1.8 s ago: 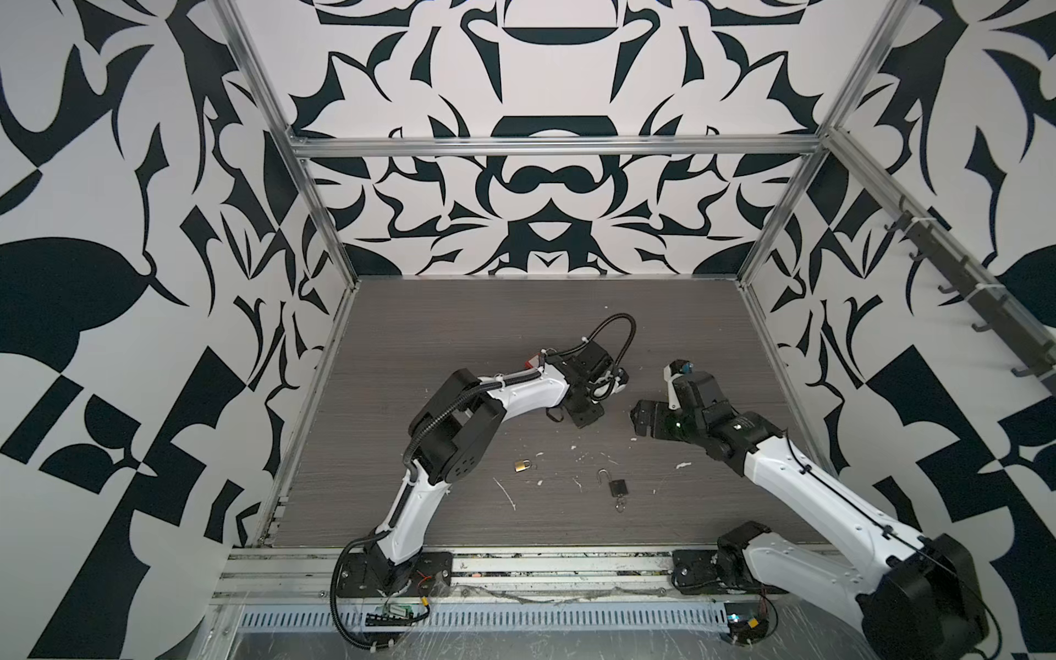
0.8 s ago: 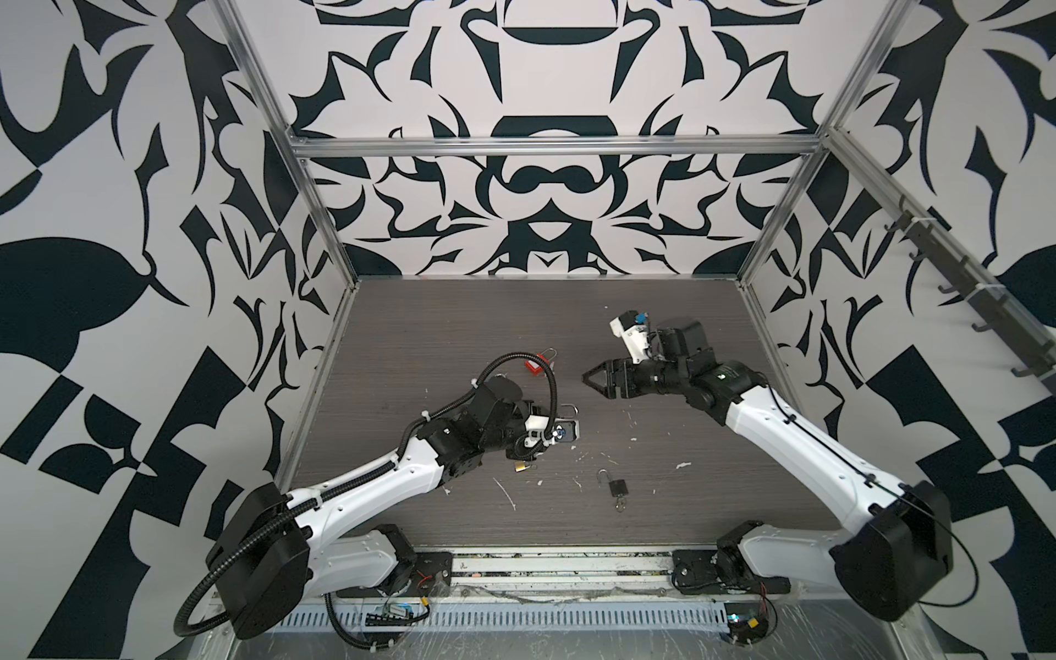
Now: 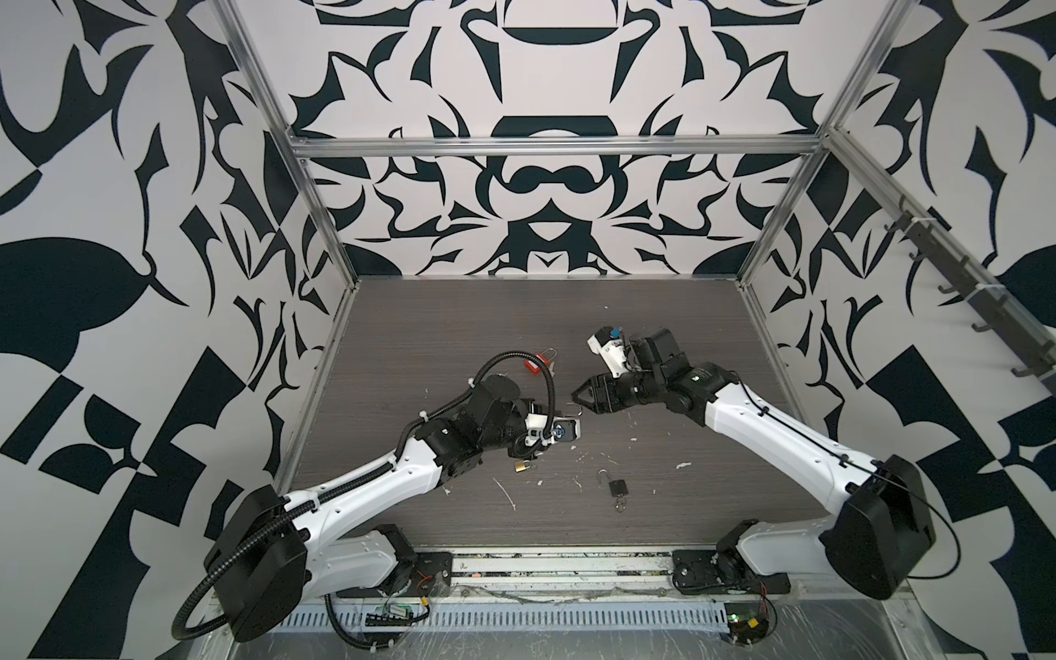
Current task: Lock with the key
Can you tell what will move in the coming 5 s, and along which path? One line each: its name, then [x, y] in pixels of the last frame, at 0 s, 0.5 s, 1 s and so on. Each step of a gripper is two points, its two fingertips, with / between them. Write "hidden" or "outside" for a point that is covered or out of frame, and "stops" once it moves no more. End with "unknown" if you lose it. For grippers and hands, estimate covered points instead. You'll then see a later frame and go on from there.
large brass padlock: [564, 429] [563, 423] [563, 416] [564, 412] [564, 407] [561, 402] [563, 398] [562, 394] [561, 391] [540, 365] [526, 351]
robot's left gripper: [558, 413]/[559, 431] [555, 403]/[557, 420] [555, 402]/[558, 419] [556, 399]/[559, 417] [554, 397]/[558, 413] [553, 397]/[557, 414] [552, 399]/[556, 415] [551, 398]/[557, 413] [560, 391]/[566, 406] [542, 361]/[556, 368] [528, 356]/[534, 346]
robot's right gripper: [573, 397]/[589, 393] [578, 408]/[587, 405] [575, 404]/[585, 400] [573, 405]/[575, 404] [570, 401]/[570, 401] [566, 400]/[567, 400] [563, 401]/[564, 401] [559, 400]/[559, 400] [582, 371]/[589, 370] [604, 363]/[615, 358] [575, 385]/[584, 380]

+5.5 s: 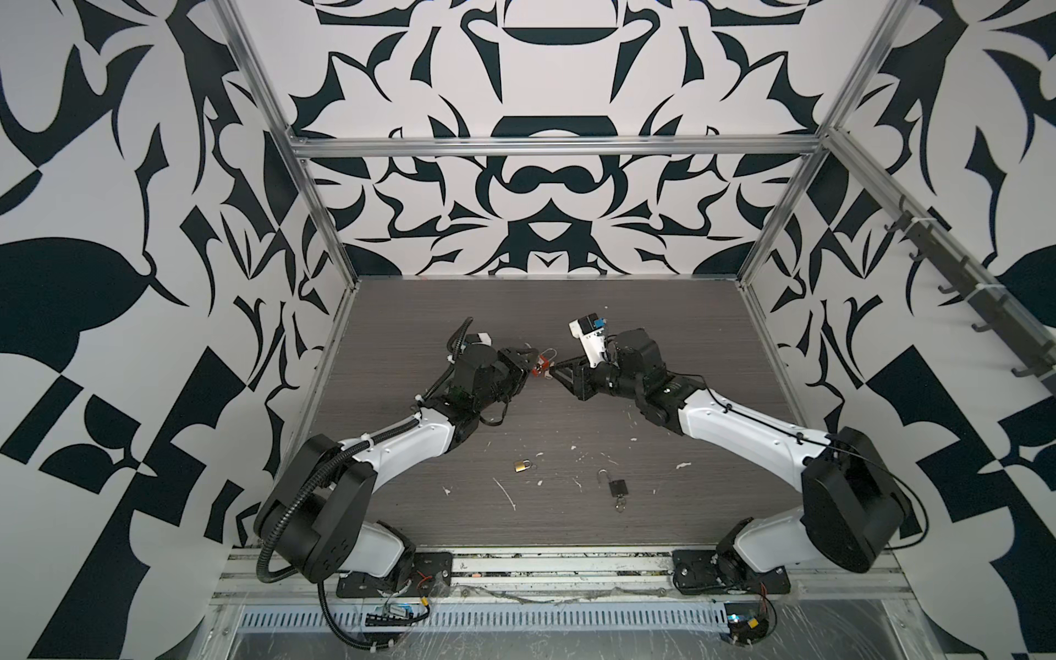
large brass padlock: [526, 356] [526, 356] [526, 356] [525, 356] [508, 350] [495, 343] [506, 337] [516, 348] stops
robot's left gripper: [531, 362]/[536, 352] [531, 365]/[536, 354] [531, 365]/[536, 355] [530, 364]/[535, 353] [526, 363]/[532, 353] [468, 339]/[474, 328] [495, 336]/[505, 327] [511, 356]/[523, 349] stops
robot's right gripper: [550, 370]/[557, 367] [541, 365]/[546, 362] [534, 366]/[538, 365] [535, 364]/[536, 364] [534, 366]/[534, 366] [558, 402]/[559, 401] [544, 370]/[553, 365] [529, 358]/[535, 358] [524, 358]/[527, 358] [519, 365]/[521, 365] [518, 364]/[520, 364]

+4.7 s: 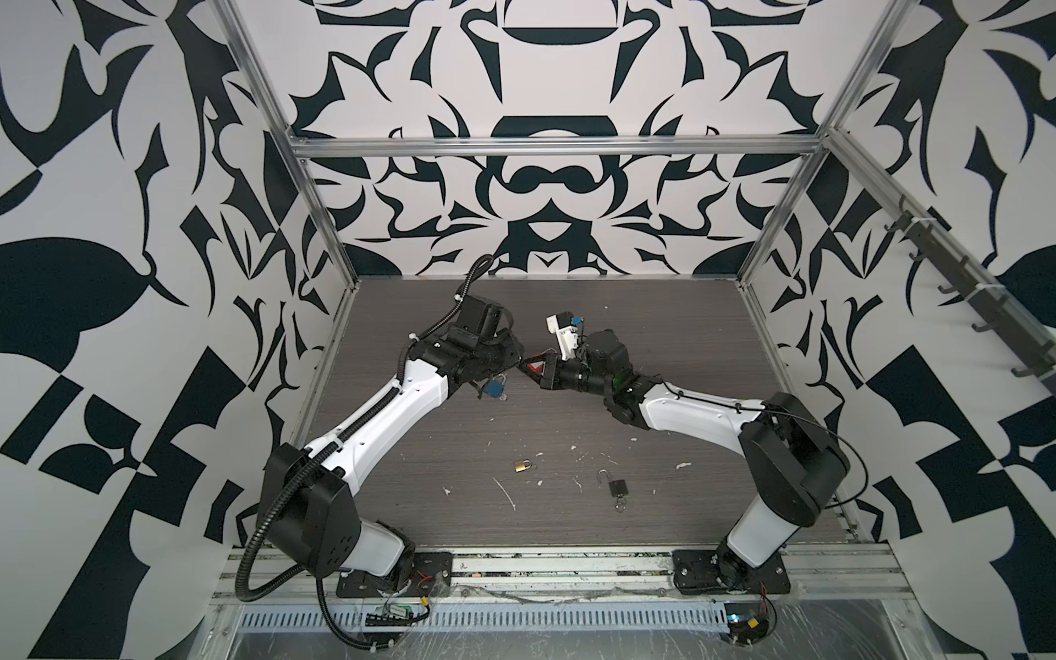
large brass padlock: [516, 351] [516, 351] [516, 351] hidden hidden hidden hidden hidden hidden hidden [620, 421]
robot's left gripper: [509, 356]/[522, 349] [509, 356]/[522, 350] [510, 357]/[522, 350] [510, 356]/[522, 349] [460, 332]/[470, 322] [550, 351]/[564, 349] [607, 414]/[621, 418] [618, 410]/[631, 413] [614, 417]/[627, 422] [611, 416]/[625, 421] [602, 413]/[625, 420]
robot's right gripper: [518, 365]/[519, 365] [518, 364]/[521, 364] [519, 363]/[520, 363] [519, 364]/[519, 364] [529, 407]/[529, 407] [620, 377]/[621, 377] [667, 422]/[667, 422] stops

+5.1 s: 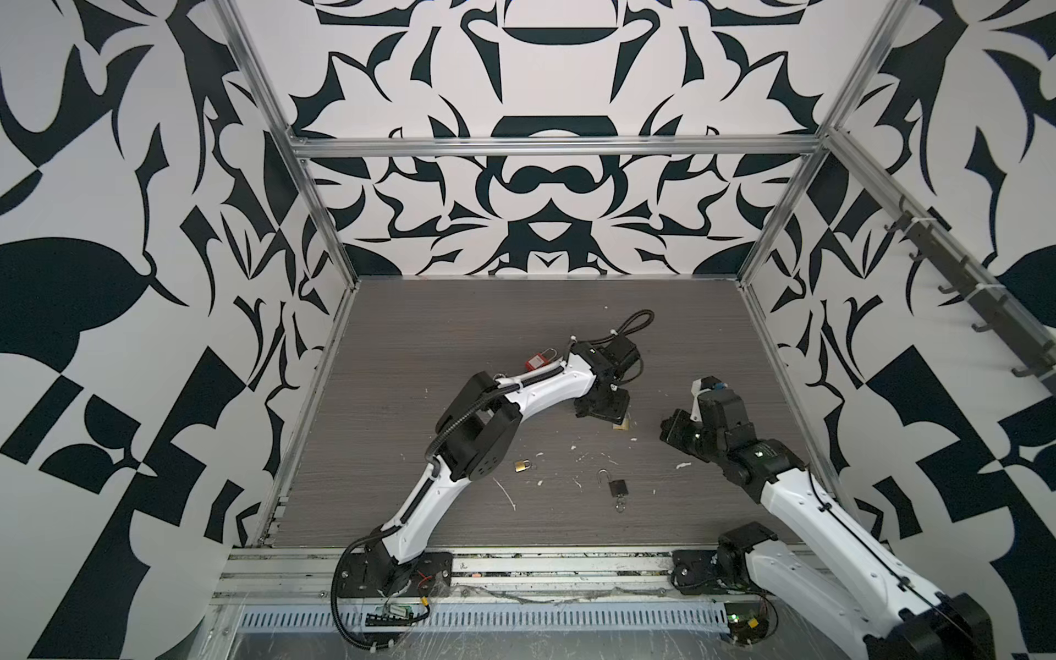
black padlock: [619, 488] [619, 488] [619, 488] [619, 488] [619, 488] [619, 488] [619, 488] [619, 488] [617, 488] [594, 489] [573, 490]
robot's left gripper: [595, 411]/[619, 417] [514, 343]/[545, 344] [512, 352]/[544, 358] [517, 349]/[548, 355] [506, 351]/[548, 357] [502, 404]/[542, 393] [511, 468]/[552, 459] [494, 453]/[538, 449] [485, 441]/[530, 438] [474, 434]/[520, 431] [450, 444]/[497, 439]
robot's right gripper: [663, 424]/[664, 424] [651, 426]/[651, 426] [632, 421]/[632, 421] [629, 422]/[632, 423] [634, 408]/[648, 412] [620, 428]/[650, 422] [621, 479]/[652, 468] [613, 483]/[641, 476] [610, 486]/[628, 482] [587, 488]/[600, 486] [559, 483]/[585, 480]

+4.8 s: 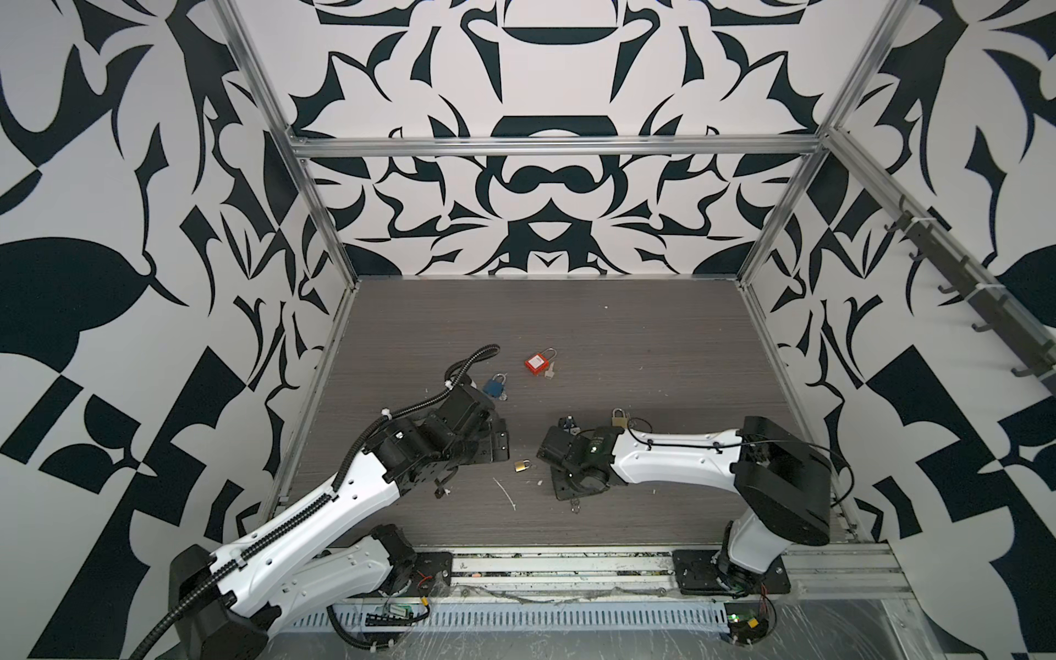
black padlock: [573, 490] [573, 490] [573, 490] hidden hidden hidden hidden hidden [576, 448] [574, 481] [579, 487]
robot's left gripper: [460, 440]/[506, 436] [444, 455]/[490, 441] [506, 505]/[547, 490] [558, 508]/[584, 497] [563, 499]/[587, 492] [562, 496]/[584, 491] [565, 493]/[582, 490] [559, 473]/[573, 474] [556, 456]/[560, 473] [565, 469]/[563, 487] [569, 472]/[567, 490]
robot's right gripper: [561, 486]/[580, 482] [572, 446]/[617, 440] [645, 443]/[688, 448] [645, 453]/[692, 456] [649, 451]/[696, 454] [647, 453]/[694, 453] [648, 452]/[695, 452] [648, 437]/[696, 438] [610, 376]/[646, 386] [588, 429]/[615, 429] [593, 450]/[615, 447]

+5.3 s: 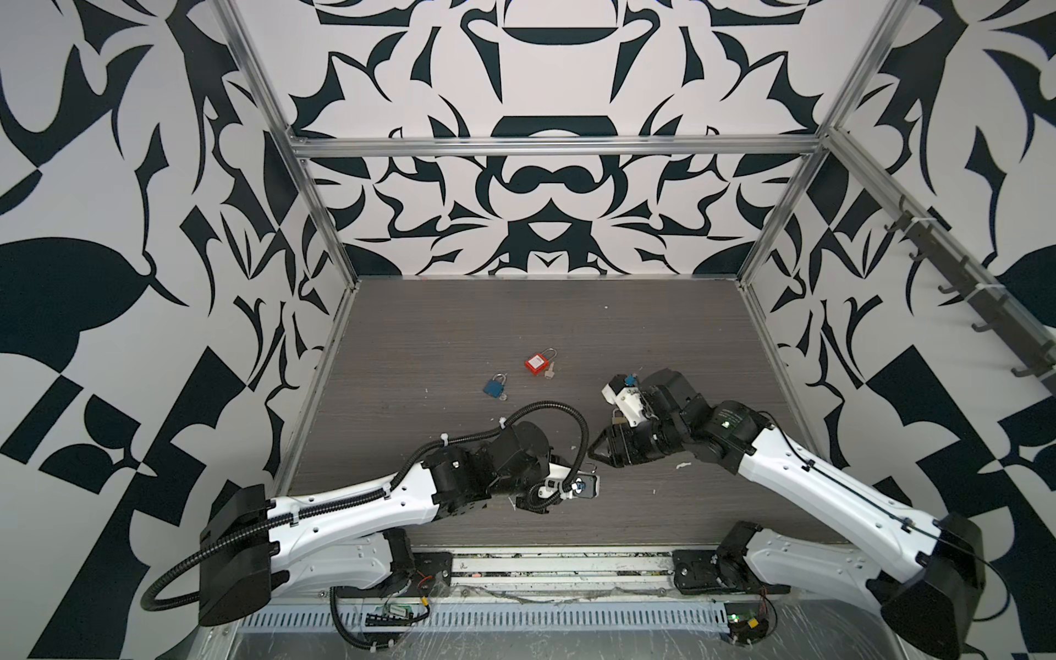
black padlock: [582, 485] [587, 474] [587, 464] [587, 462] [587, 460] [587, 452] [587, 447] [586, 445] [584, 444] [582, 441] [573, 434]
robot's left gripper: [573, 469]/[572, 486] [576, 459]/[576, 476] [578, 456]/[579, 473] [577, 458]/[578, 476] [576, 456]/[578, 473] [573, 440]/[576, 457] [569, 435]/[572, 451] [568, 442]/[571, 458] [567, 441]/[571, 457] [565, 439]/[569, 455] [566, 432]/[572, 447]
robot's right gripper: [589, 453]/[608, 450] [601, 460]/[610, 458] [596, 458]/[607, 453] [590, 458]/[596, 455] [589, 461]/[590, 460] [585, 448]/[586, 447] [580, 442]/[581, 442] [576, 445]/[576, 445] [573, 446]/[574, 446] [571, 444]/[572, 444] [583, 426]/[589, 425]

